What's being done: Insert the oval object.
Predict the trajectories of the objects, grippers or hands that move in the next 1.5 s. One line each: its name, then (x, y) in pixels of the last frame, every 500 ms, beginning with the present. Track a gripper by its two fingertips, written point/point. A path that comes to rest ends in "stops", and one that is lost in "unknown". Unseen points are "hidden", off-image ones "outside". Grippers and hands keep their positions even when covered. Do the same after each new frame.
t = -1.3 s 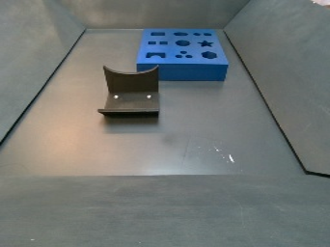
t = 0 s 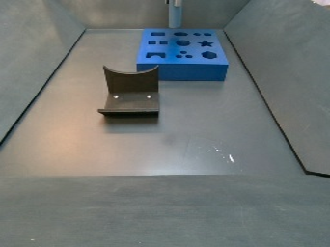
light blue oval peg: (175, 11) (177, 15) (179, 18) (182, 21)
robot gripper: (178, 6)/(168, 4) (177, 12)/(175, 8) (177, 17)/(181, 14) (179, 23)/(185, 19)

